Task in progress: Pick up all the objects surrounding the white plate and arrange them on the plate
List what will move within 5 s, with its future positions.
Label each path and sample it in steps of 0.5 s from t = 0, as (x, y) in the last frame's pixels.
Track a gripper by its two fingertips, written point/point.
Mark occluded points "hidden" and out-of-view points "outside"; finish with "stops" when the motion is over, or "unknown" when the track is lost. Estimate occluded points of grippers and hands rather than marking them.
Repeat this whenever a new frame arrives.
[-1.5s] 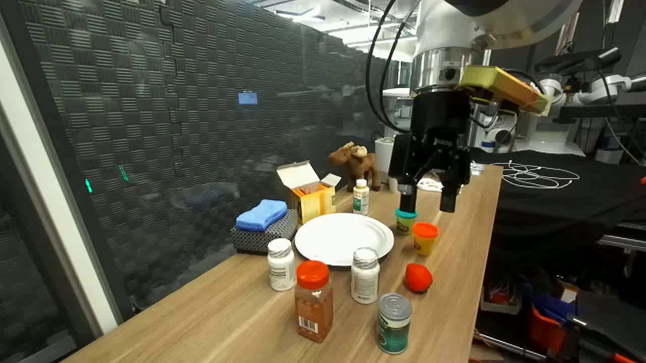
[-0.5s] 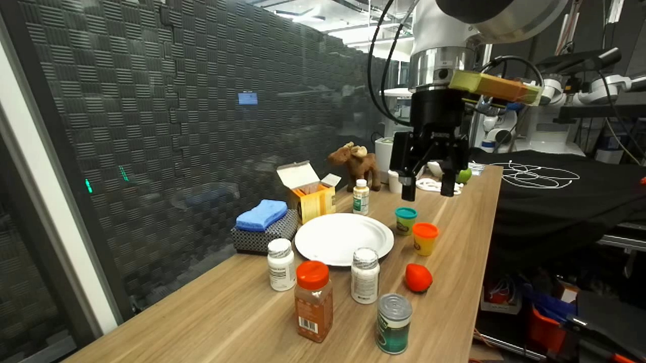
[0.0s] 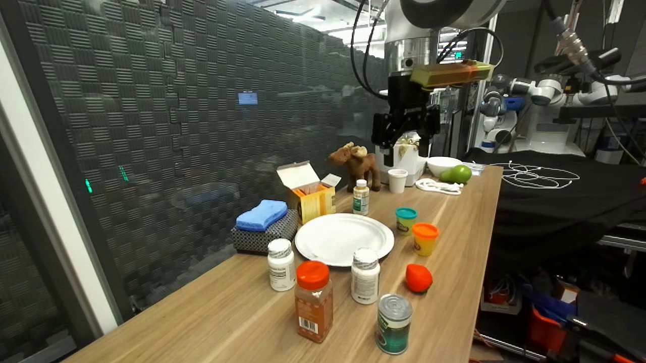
small bottle with green label: (360, 198) (360, 198) (360, 198) (360, 198) (360, 195) (353, 190) (343, 200) (341, 213) (334, 214) (327, 214) (321, 215)
gripper: (422, 157)/(391, 166) (394, 160)/(365, 165) (382, 174)/(355, 176) (376, 185)/(351, 188) (367, 185)/(358, 187) (357, 177)/(348, 180) (345, 186)/(337, 191) (342, 198)/(334, 203) (329, 197)/(321, 201) (324, 199)/(316, 203) (328, 200)/(317, 205)

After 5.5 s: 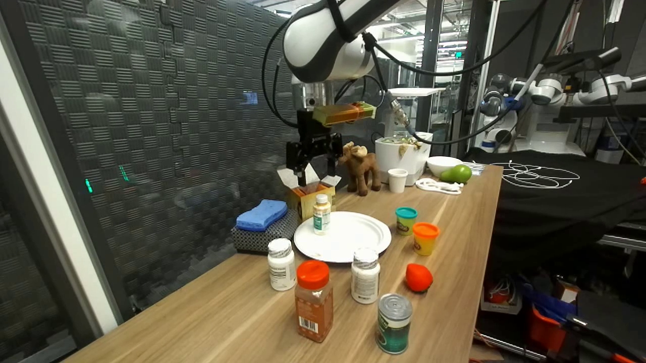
play-dough tub with teal lid: (405, 221) (405, 221) (405, 221) (405, 221) (405, 221) (405, 221) (400, 219) (388, 213) (376, 208) (363, 210) (349, 215)
gripper: (331, 177)/(305, 187) (359, 172)/(329, 179) (402, 185)/(371, 191) (418, 197)/(387, 202) (421, 202)/(390, 206) (420, 210)/(389, 215) (407, 216)/(391, 219) (401, 199)/(384, 201) (383, 196)/(367, 199) (369, 208)/(356, 212) (353, 205)/(340, 208)

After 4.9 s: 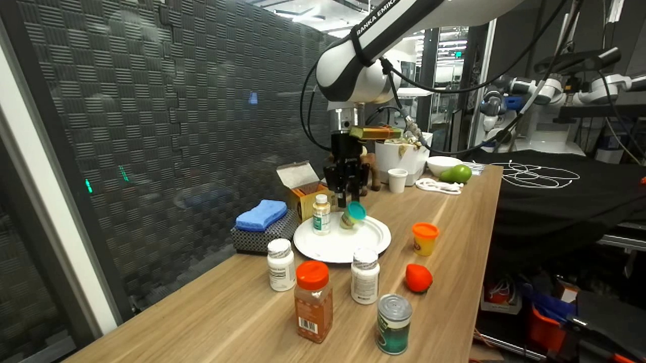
gripper: (356, 205)/(344, 209) (351, 211)/(339, 214) (351, 205)/(339, 207) (351, 190)/(339, 192) (349, 181)/(335, 183) (376, 179)/(350, 183) (379, 184)/(348, 189) (387, 179)/(355, 181) (424, 191)/(388, 194) (443, 200)/(405, 206) (438, 216)/(401, 221)

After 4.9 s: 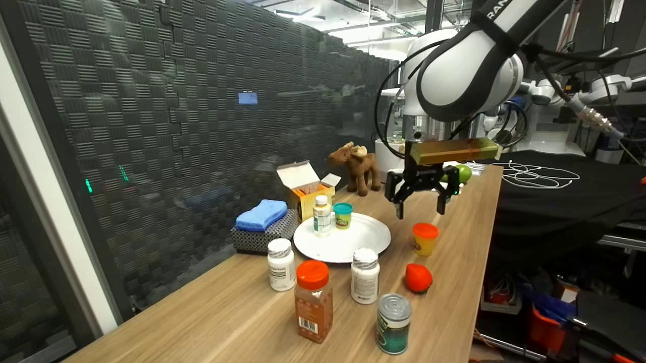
play-dough tub with orange lid: (425, 238) (425, 238) (425, 238) (424, 238) (420, 233) (410, 212) (390, 194) (382, 207) (375, 214) (367, 215) (360, 216)
gripper: (439, 213)/(402, 218) (439, 224)/(401, 228) (442, 227)/(404, 232) (441, 237)/(409, 242) (436, 240)/(415, 243) (424, 212)/(403, 217) (400, 192)/(382, 197) (395, 206)/(379, 210) (385, 215)/(371, 220) (376, 217)/(362, 221) (371, 214)/(357, 219)

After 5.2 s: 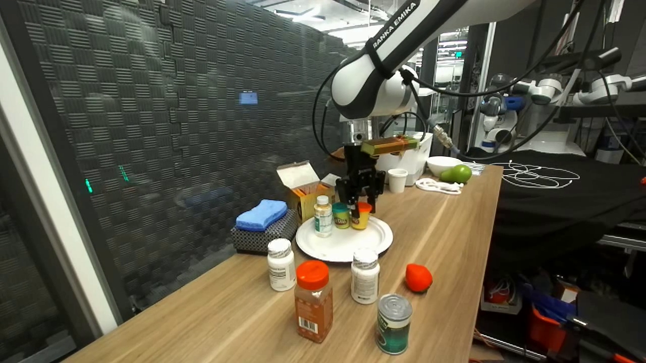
white pill bottle with printed cap seal: (364, 276) (364, 276) (364, 276) (364, 276) (364, 276) (364, 276) (364, 276) (365, 276) (361, 268) (342, 239) (340, 215)
gripper: (372, 214)/(358, 219) (370, 204)/(345, 214) (365, 208)/(337, 219) (365, 198)/(333, 210) (362, 204)/(325, 215) (377, 225)/(339, 238) (382, 243)/(339, 257) (379, 254)/(347, 265) (373, 256)/(352, 263) (354, 233)/(332, 237) (350, 199)/(331, 202)

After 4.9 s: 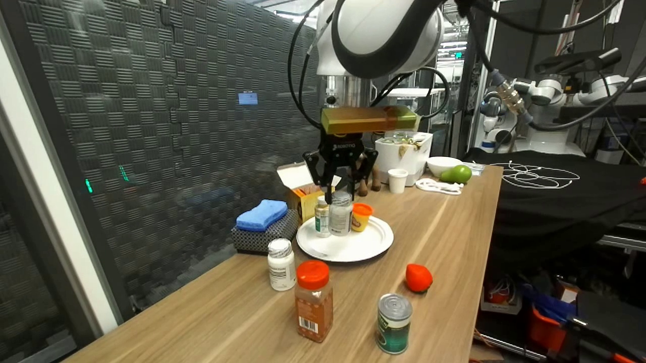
white pill bottle with printed cap seal: (340, 214) (339, 223) (334, 227) (326, 228) (321, 228) stops
white pill bottle: (282, 265) (282, 265) (282, 265) (282, 265) (282, 265) (282, 265) (282, 265) (282, 265) (282, 265) (274, 268) (274, 250)
gripper: (349, 199)/(329, 202) (350, 207)/(331, 211) (342, 213)/(324, 217) (334, 214)/(316, 217) (331, 214)/(309, 218) (323, 208)/(285, 217) (293, 220)/(251, 235) (295, 229)/(252, 245) (297, 239)/(254, 258) (285, 252)/(258, 264) (284, 242)/(261, 252)

